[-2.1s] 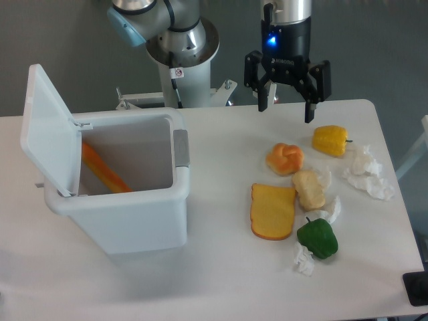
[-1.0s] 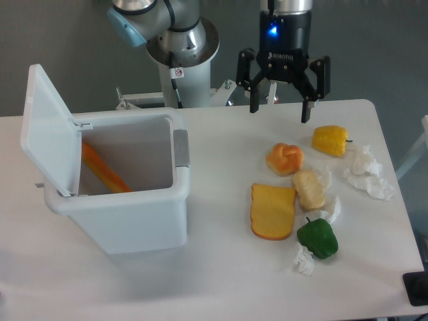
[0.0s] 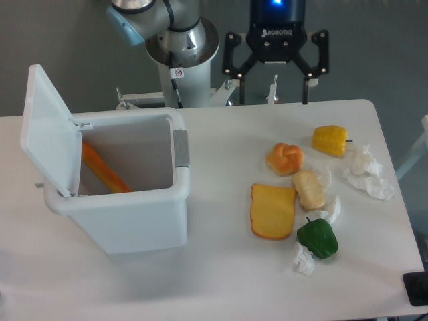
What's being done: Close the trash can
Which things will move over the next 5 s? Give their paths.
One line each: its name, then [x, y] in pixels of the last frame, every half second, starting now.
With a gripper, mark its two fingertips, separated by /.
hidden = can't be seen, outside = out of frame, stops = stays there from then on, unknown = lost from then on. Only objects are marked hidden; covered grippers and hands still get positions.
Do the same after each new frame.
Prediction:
gripper: [305, 100]/[247, 100] [266, 98]/[209, 99] [218, 90]/[159, 84] [189, 93]/[129, 85] [145, 96]/[83, 80] [109, 98]/[44, 73] [88, 106]/[24, 80] [77, 105]/[12, 78] [74, 116]/[10, 89] [74, 117]/[11, 91] [73, 123]/[12, 97]

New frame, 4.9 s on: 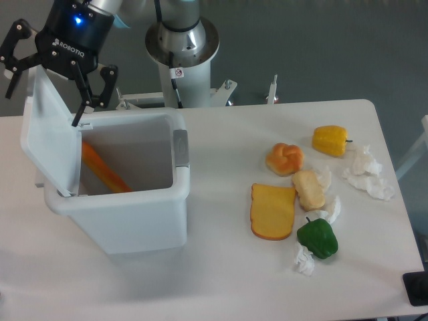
white trash can lid: [52, 132] [53, 132] [64, 132] [79, 133] [97, 141] [107, 148] [112, 153] [114, 154] stops
gripper: [73, 123]/[12, 97] [83, 124]/[22, 101] [102, 126]/[42, 109] [133, 130]/[75, 120] [174, 134]/[119, 129] [188, 137]/[135, 134] [202, 148]/[151, 146] [203, 151]/[152, 149] [209, 151]/[160, 150] [215, 149]/[167, 149] [216, 149]/[168, 149]

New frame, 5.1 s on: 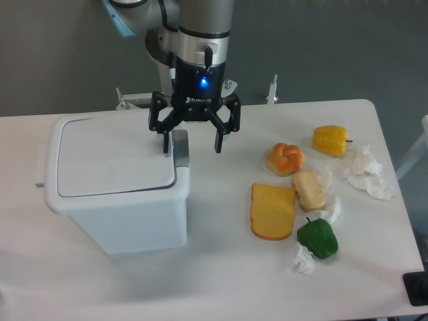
gripper: [216, 149]/[168, 149] [215, 149]/[167, 149] [215, 150]/[167, 150] [214, 150]/[167, 151] [214, 151]/[167, 151] [214, 151]/[167, 151] [213, 152]/[166, 152] [217, 148]/[170, 148] [242, 141]/[194, 142] [284, 130]/[236, 132] [332, 109]/[281, 107]

